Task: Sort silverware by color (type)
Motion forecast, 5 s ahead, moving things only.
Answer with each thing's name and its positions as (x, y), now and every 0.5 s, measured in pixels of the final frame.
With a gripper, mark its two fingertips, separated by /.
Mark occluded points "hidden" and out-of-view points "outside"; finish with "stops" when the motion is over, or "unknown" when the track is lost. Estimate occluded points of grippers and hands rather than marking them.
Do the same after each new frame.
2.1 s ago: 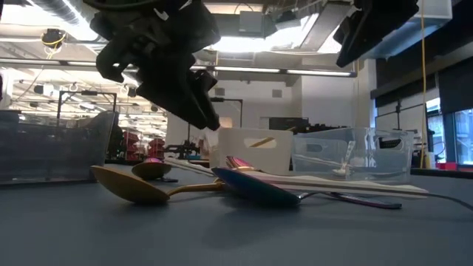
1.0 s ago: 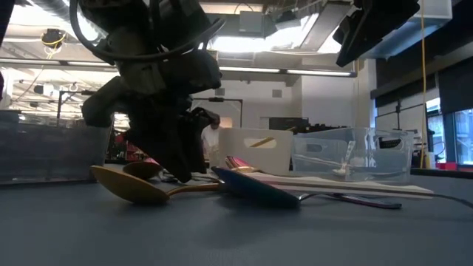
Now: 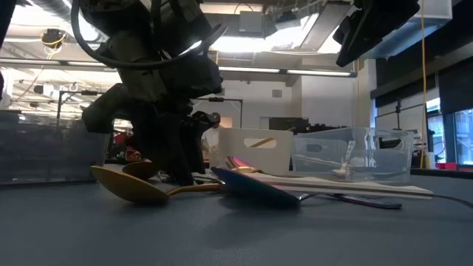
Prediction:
silver spoon: (222, 178) (228, 177) (271, 129) (304, 85) (303, 88) (329, 104) (343, 120) (341, 134) (338, 148) (337, 153) (337, 153)
robot's left gripper: (199, 186)/(188, 189) (200, 183)/(198, 183) (245, 135)/(242, 135) (287, 86)/(286, 88) (283, 88)/(282, 90) (307, 88)/(307, 89) (319, 125)/(318, 128) (318, 126)/(316, 129) (322, 123)/(319, 130) (332, 116)/(329, 125) (326, 86)/(325, 92)
robot's right gripper: (350, 55)/(341, 64) (356, 39)/(345, 50) (374, 13)/(363, 24) (372, 5)/(362, 16) (370, 1)/(360, 13) outside/(357, 7) outside/(358, 6) stops

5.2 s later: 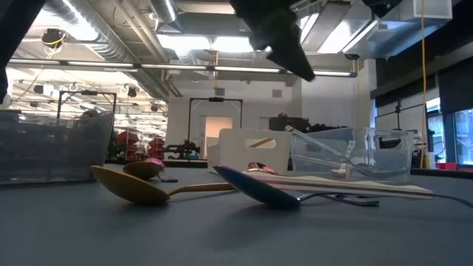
gold spoon: (174, 190) (174, 190) (174, 190) (174, 190) (174, 190) (174, 190) (174, 190) (179, 174) (191, 136) (204, 97) (241, 82)
robot's left gripper: (311, 75)/(311, 78) (303, 55)/(305, 47) (256, 60)/(259, 47) (191, 108)/(196, 99) (209, 132)/(217, 126) (210, 159)/(222, 158) (193, 203)/(204, 207) (193, 206)/(195, 206) (191, 172)/(192, 172) (211, 101)/(212, 101) (242, 86)/(243, 86)

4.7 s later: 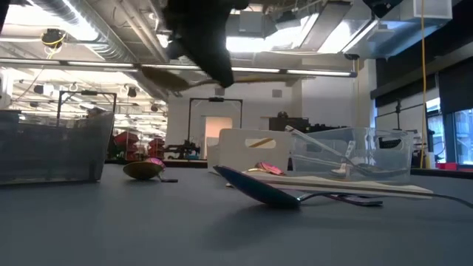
gold spoon: (208, 81) (247, 87) (262, 99) (275, 124) (263, 136) hidden hidden hidden hidden hidden hidden
robot's left gripper: (228, 85)/(228, 85) (252, 90)/(252, 91) (262, 96)/(262, 96) (264, 128)/(263, 128) (249, 136)/(249, 137) (254, 134)/(252, 135) (257, 131)/(256, 133) (263, 120)/(261, 122) (263, 73)/(261, 74) (236, 58)/(235, 56) (218, 48)/(216, 46)

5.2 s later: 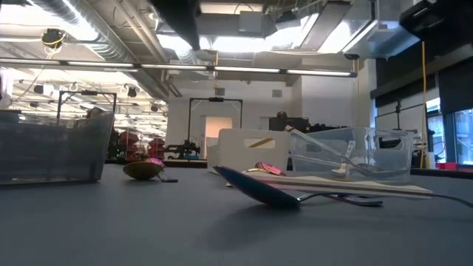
iridescent spoon: hidden hidden hidden hidden hidden hidden hidden hidden (452, 30) (409, 25) (364, 6)
robot's left gripper: (197, 49)/(196, 47) (178, 24)/(177, 20) (180, 8)/(178, 3) (181, 8)/(180, 4) (184, 5)/(183, 0) (189, 1)/outside outside outside outside outside outside
robot's right gripper: outside outside outside outside outside outside outside outside outside (376, 4)/(376, 4) outside

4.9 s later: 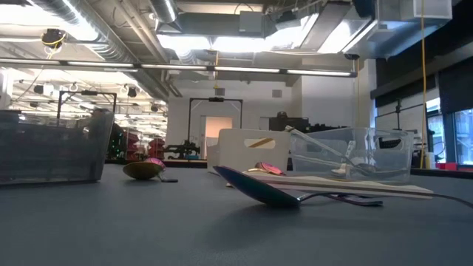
iridescent spoon: (364, 6) hidden hidden hidden hidden hidden hidden hidden hidden hidden (200, 16)
robot's right gripper: outside outside outside outside outside outside outside outside outside outside (325, 6)/(313, 12)

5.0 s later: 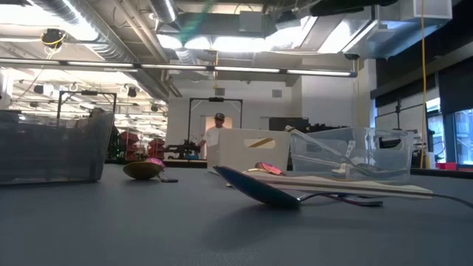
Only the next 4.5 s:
iridescent spoon: (200, 16) (116, 11) (46, 56) (34, 95) (36, 129) (39, 150) stops
robot's left gripper: outside (92, 20)/(92, 20) outside outside (17, 106)/(20, 106) (15, 106)/(20, 106) (22, 92)/(28, 90) (77, 70)/(82, 64) (115, 69)/(123, 63) (143, 68)/(151, 61)
robot's right gripper: (325, 6)/(313, 12) outside/(316, 8) outside/(316, 8) outside/(316, 8) outside/(316, 8) outside/(316, 8) outside outside/(323, 8) (321, 76)/(306, 76) (313, 151)/(301, 146)

